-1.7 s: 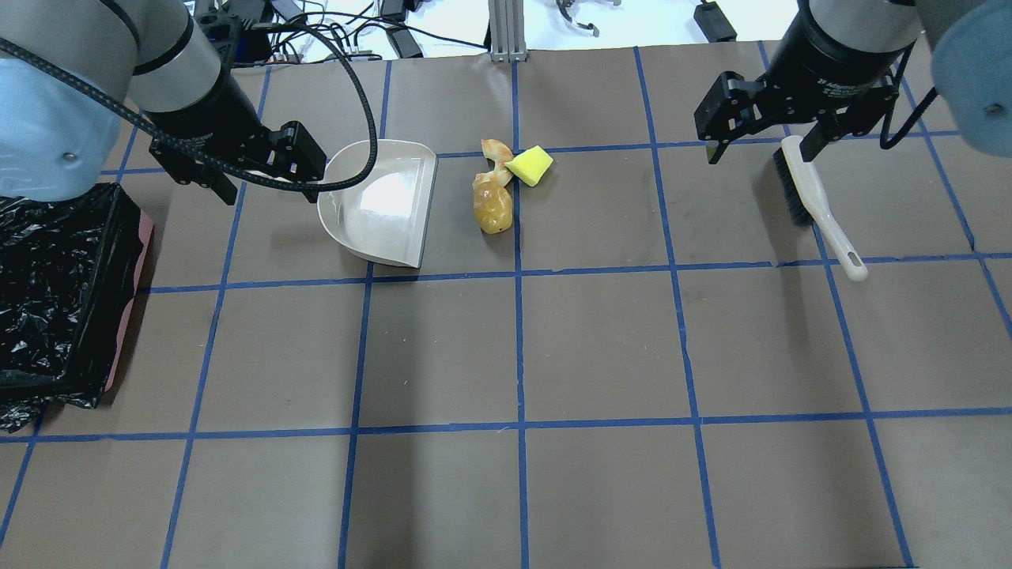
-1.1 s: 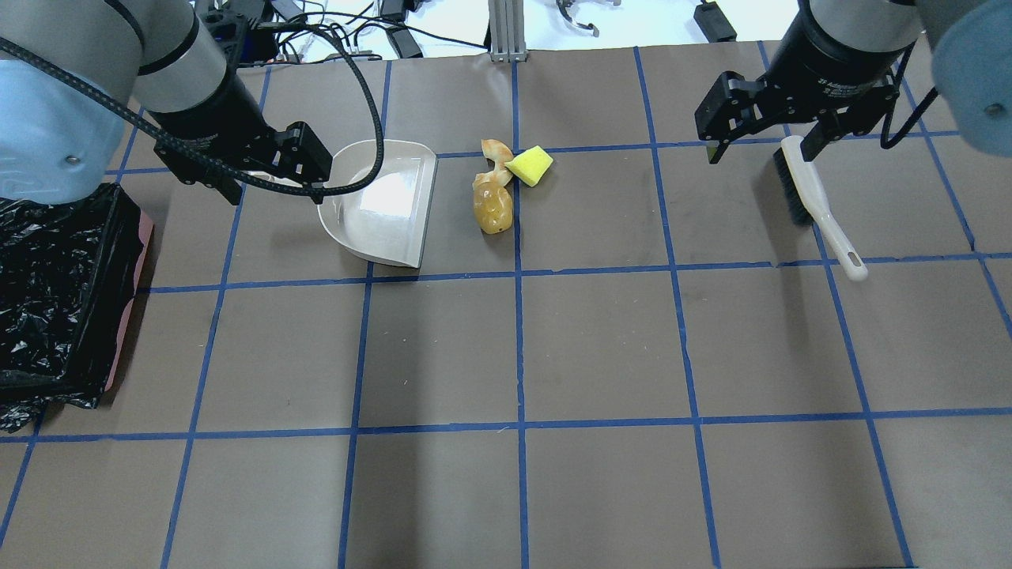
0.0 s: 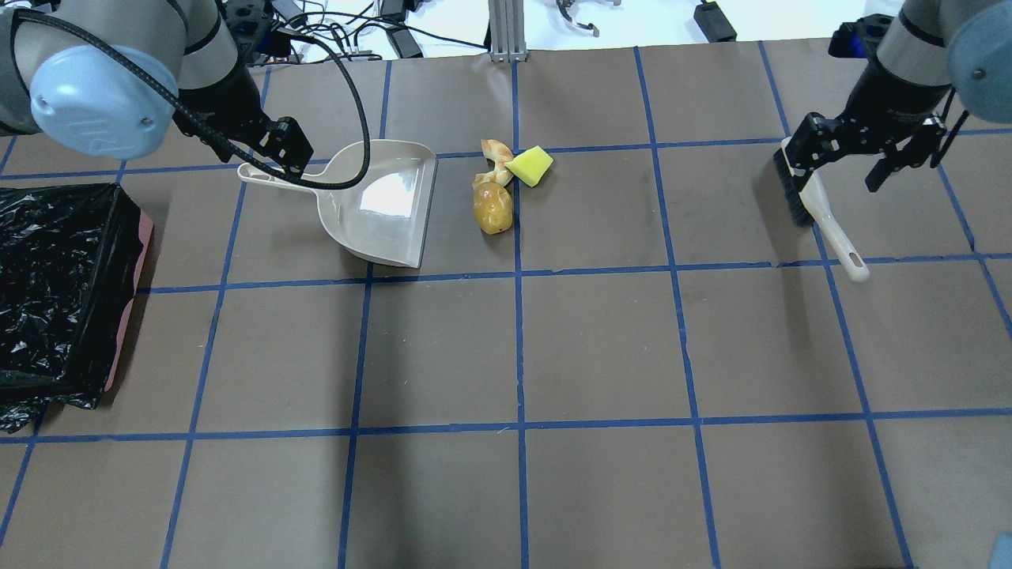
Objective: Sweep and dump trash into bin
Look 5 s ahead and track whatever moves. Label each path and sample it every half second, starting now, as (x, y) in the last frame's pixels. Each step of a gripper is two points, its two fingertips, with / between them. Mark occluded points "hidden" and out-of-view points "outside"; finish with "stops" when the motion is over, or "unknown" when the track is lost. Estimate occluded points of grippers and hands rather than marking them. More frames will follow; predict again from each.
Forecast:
white hand brush with black bristles: (816, 202) (816, 202) (816, 202) (816, 202) (816, 202) (817, 199) (812, 188) (771, 179) (715, 178) (664, 185) (610, 197)
robot's left gripper: (234, 162)/(298, 180) (240, 150)/(293, 172) (255, 136)/(283, 176) (260, 147)/(272, 185) (266, 154)/(274, 185) (270, 152)/(275, 184) (273, 158)/(277, 197) (273, 157)/(278, 200) (279, 163)/(282, 205) (283, 173)/(285, 205) (291, 178)/(292, 199)
robot's right gripper: (796, 187)/(864, 187) (820, 212)/(879, 209) (815, 244)/(870, 238) (823, 256)/(874, 248) (830, 259)/(861, 254) (837, 258)/(853, 256) (836, 244)/(852, 242) (791, 230)/(809, 227) (713, 231)/(731, 228) (648, 240)/(666, 238) (605, 256)/(622, 254)

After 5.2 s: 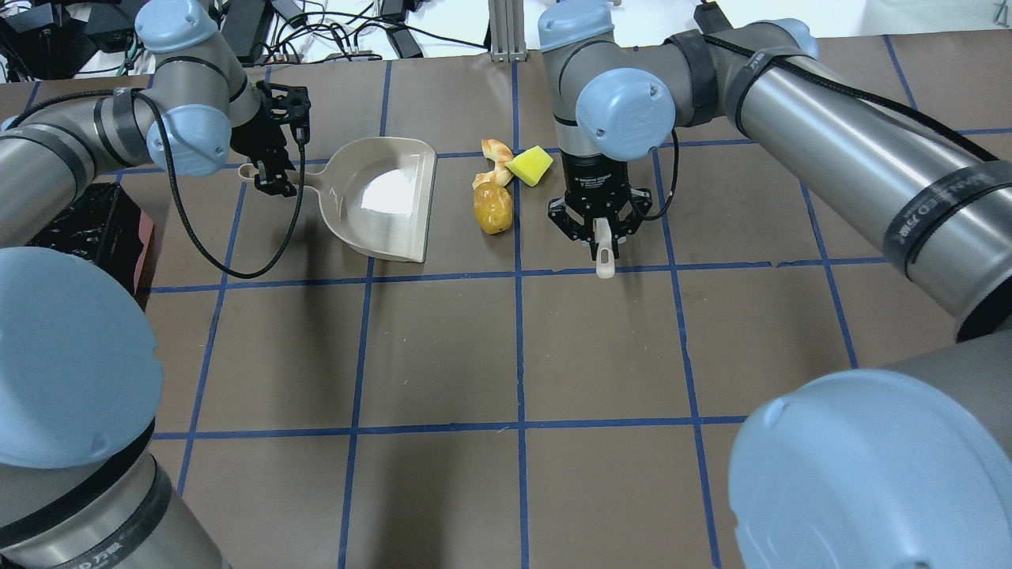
white hand brush with black bristles: (593, 201) (581, 203) (569, 206) (564, 207) (563, 205) (561, 204) (561, 206) (559, 207) (557, 206) (554, 205) (548, 202)
robot's right gripper: (595, 257)/(612, 256) (580, 260)/(596, 259) (570, 262)/(587, 262) (567, 263)/(583, 263) (565, 261)/(581, 261) (565, 260)/(581, 260) (562, 262)/(579, 262) (562, 262)/(579, 262) (562, 260)/(579, 260) (558, 261)/(574, 261) (553, 258)/(569, 258)

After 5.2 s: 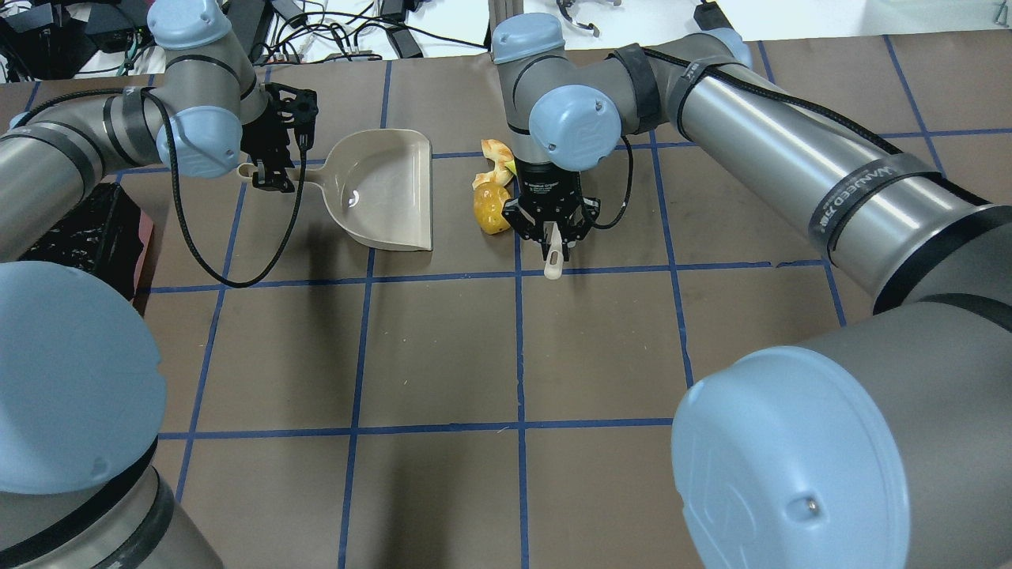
white hand brush with black bristles: (546, 201) (531, 204) (515, 211) (499, 216) (486, 214) (473, 212) (461, 214) (451, 217) (440, 218) (423, 218) (405, 219)
robot's right gripper: (550, 257)/(566, 258) (534, 260)/(550, 261) (514, 269)/(529, 270) (498, 271)/(513, 273) (488, 270)/(503, 272) (473, 267)/(488, 270) (457, 269)/(471, 272) (443, 272)/(458, 275) (432, 273)/(446, 277) (417, 273)/(432, 277) (397, 274)/(412, 278)

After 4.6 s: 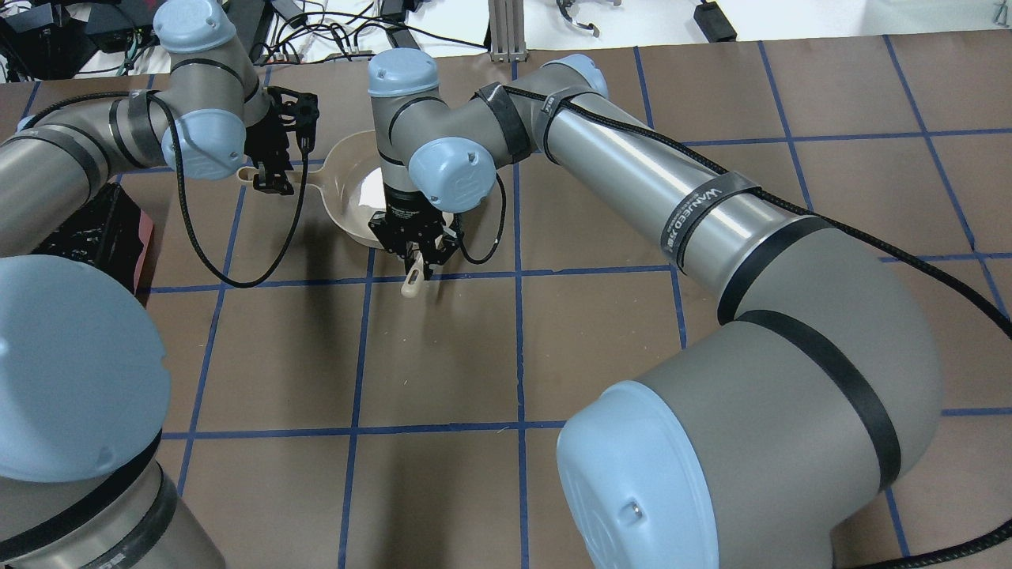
white hand brush with black bristles: (419, 218) (401, 219) (384, 219) (367, 219) (353, 216) (339, 213) (370, 201) (420, 186) (454, 173) (484, 157) (500, 142)
robot's right gripper: (413, 272)/(428, 276) (393, 275)/(408, 279) (372, 273)/(387, 278) (349, 268)/(364, 274) (318, 263)/(333, 270) (307, 258)/(323, 266) (351, 251)/(368, 256) (417, 239)/(434, 240) (468, 224)/(484, 222) (495, 212)/(511, 208) (509, 196)/(524, 192)

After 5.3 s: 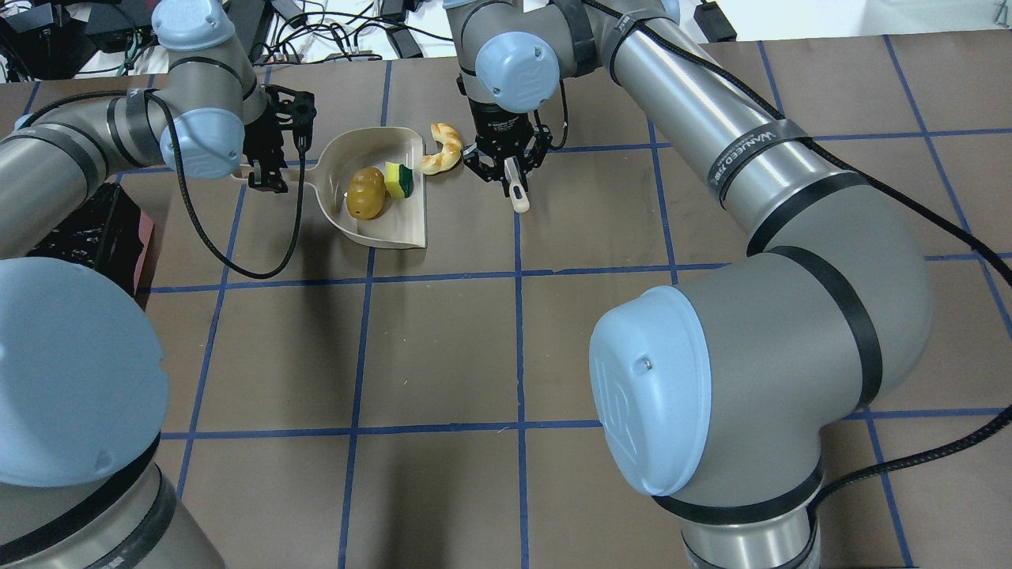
white hand brush with black bristles: (501, 139) (498, 139) (494, 139) (482, 145) (467, 154) (451, 163) (429, 177) (406, 188) (388, 193) (401, 184) (464, 176)
yellow and green sponge: (397, 180) (397, 180) (397, 180) (397, 180) (397, 180) (394, 179) (376, 168) (357, 172) (349, 175) stops
curved croissant piece: (444, 150) (444, 150) (443, 150) (437, 151) (429, 152) (420, 154) (399, 156) hidden hidden (384, 160) (382, 157)
robot's right gripper: (509, 193)/(524, 189) (508, 191)/(522, 188) (501, 194)/(515, 190) (490, 199)/(504, 197) (472, 209)/(487, 207) (454, 220)/(469, 218) (432, 233)/(447, 231) (408, 244)/(424, 244) (384, 251)/(400, 251) (387, 237)/(404, 238) (453, 230)/(470, 233)

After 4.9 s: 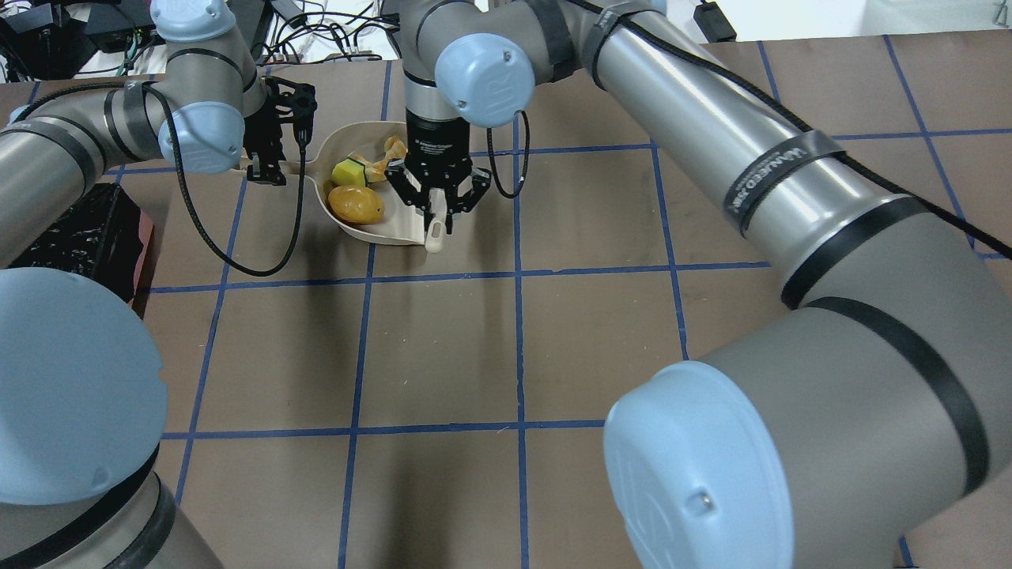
beige dustpan: (356, 180) (347, 173) (301, 172) (250, 171) (199, 171) (129, 199) (55, 234) (3, 262) (4, 276) (5, 290) hidden
white hand brush with black bristles: (436, 172) (554, 189) (639, 193) (719, 194) (800, 196) (818, 198) (822, 201) (824, 203) (818, 204) stops
yellow-brown potato: (356, 204) (346, 198) (300, 197) (250, 197) (200, 196) hidden hidden hidden hidden (70, 296) (74, 295)
yellow and green sponge: (348, 172) (338, 167) (290, 165) (238, 164) (185, 163) hidden hidden hidden hidden hidden hidden
curved croissant piece: (384, 158) (374, 154) (330, 152) (282, 150) (233, 149) hidden hidden hidden hidden (3, 270) (25, 276)
robot's left gripper: (282, 170)/(281, 186) (272, 164)/(271, 181) (239, 165)/(238, 182) (184, 165)/(184, 183) (82, 173)/(81, 192) outside outside outside outside outside outside
robot's right gripper: (431, 229)/(448, 231) (530, 244)/(548, 249) (647, 244)/(665, 247) (762, 239)/(781, 240) (827, 252)/(846, 252) (850, 257)/(869, 256) (849, 257)/(867, 256) (837, 257)/(855, 256) (831, 259)/(849, 257) (829, 260)/(847, 258) (821, 259)/(857, 255)

